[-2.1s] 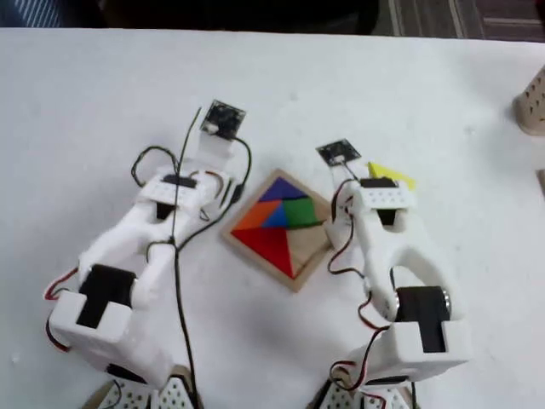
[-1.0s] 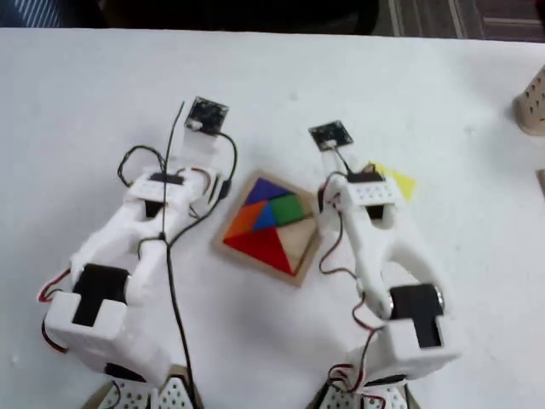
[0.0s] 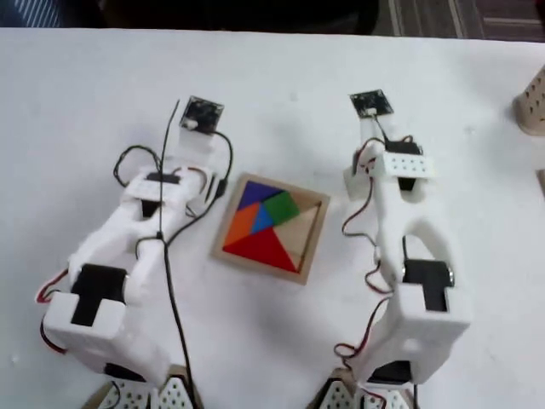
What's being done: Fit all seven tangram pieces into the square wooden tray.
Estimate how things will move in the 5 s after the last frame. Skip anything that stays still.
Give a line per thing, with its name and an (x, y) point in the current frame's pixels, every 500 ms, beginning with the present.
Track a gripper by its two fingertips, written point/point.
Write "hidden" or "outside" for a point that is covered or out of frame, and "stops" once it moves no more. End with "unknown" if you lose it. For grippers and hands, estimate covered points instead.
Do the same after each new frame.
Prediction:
large yellow triangle: hidden (393, 188) (388, 193) (383, 197) (381, 201) (378, 205) (380, 210) (386, 217) (399, 225) stops
right gripper: (364, 187)/(377, 185) (390, 182)/(403, 180) (382, 190)/(394, 187) (375, 196)/(386, 194) (370, 202)/(381, 199) (365, 207)/(376, 203) (367, 209)/(378, 206) (381, 213)/(392, 212) (410, 228)/(421, 230) (404, 235)/(415, 236) (395, 227)/(406, 229)

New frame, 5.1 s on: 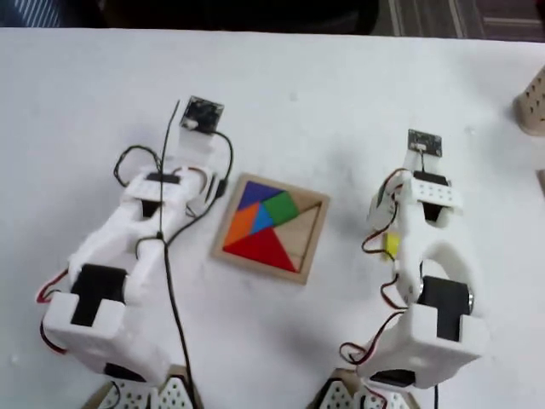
large yellow triangle: (399, 225) (399, 225) (399, 225) (397, 224) (395, 223) (399, 206) (400, 199) (399, 198) (395, 188) (394, 186) (395, 183)
right gripper: (393, 226)/(404, 228) (392, 226)/(403, 228) (393, 222)/(404, 224) (393, 221)/(404, 223) (392, 224)/(403, 225) (399, 222)/(410, 224) (401, 223)/(412, 225) (406, 202)/(417, 204) (388, 194)/(399, 195) (386, 193)/(397, 193) (387, 189)/(398, 189)

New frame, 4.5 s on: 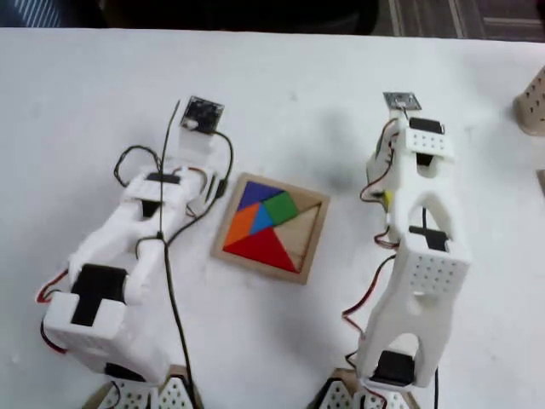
large yellow triangle: (394, 186) (395, 183) (398, 181) (403, 179) (403, 178) (402, 177) (396, 177) (398, 170) (396, 167) (394, 164) hidden
right gripper: (386, 193)/(397, 193) (387, 189)/(398, 189) (393, 183)/(404, 183) (405, 175)/(417, 175) (404, 174)/(416, 174) (401, 174)/(412, 172) (388, 190)/(405, 187) (391, 184)/(416, 181) (388, 178)/(417, 173) (386, 171)/(418, 165) (375, 171)/(403, 160)

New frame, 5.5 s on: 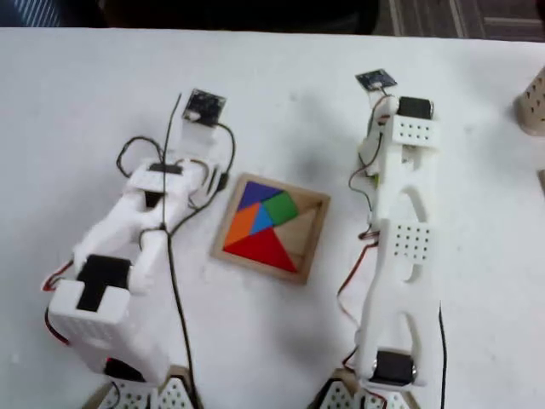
large yellow triangle: (386, 168) (363, 175) (314, 207) (287, 226) (283, 227) (284, 227) (285, 226) (282, 225) (282, 225) hidden hidden
left gripper: (198, 185)/(206, 187) (196, 184)/(204, 187) (177, 179)/(186, 181) (155, 173)/(163, 173) (146, 171)/(155, 170) (178, 184)/(186, 185) (234, 213)/(242, 217) (289, 256)/(295, 263) (295, 250)/(301, 256) (298, 233)/(304, 239) (292, 217)/(298, 223)
right gripper: (372, 175)/(398, 161) (350, 183)/(375, 169) (299, 217)/(323, 199) (270, 236)/(295, 214) (295, 210)/(323, 191) (347, 218)/(377, 210) (390, 253)/(422, 255) (391, 257)/(421, 259) stops

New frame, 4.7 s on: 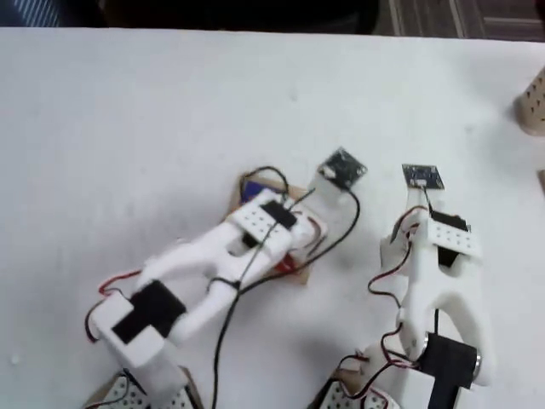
large yellow triangle: hidden (282, 221) (280, 220) (278, 220) (290, 220) (300, 231) stops
left gripper: (300, 227)/(306, 233) (287, 211)/(294, 216) (269, 210)/(276, 215) (249, 213)/(256, 217) (267, 222)/(274, 227) (286, 233)/(293, 238) (286, 229)/(293, 233) (286, 225)/(294, 229) (290, 223)/(297, 227) (281, 222)/(289, 225) (206, 232)/(214, 234)

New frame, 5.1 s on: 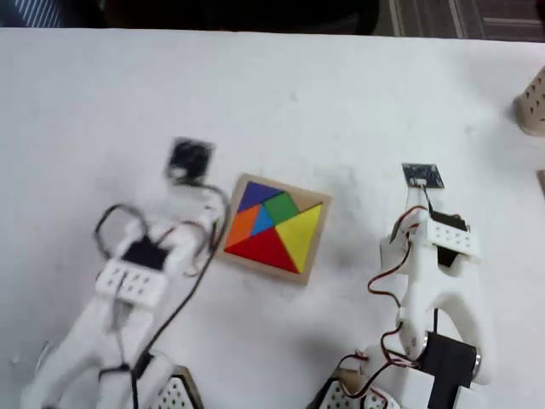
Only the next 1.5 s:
left gripper: (187, 234)/(196, 237) (144, 268)/(153, 269) (128, 284)/(136, 284) (129, 288)/(137, 288)
right gripper: (391, 257)/(421, 259) (367, 282)/(393, 279) (356, 295)/(380, 289) (353, 299)/(377, 293)

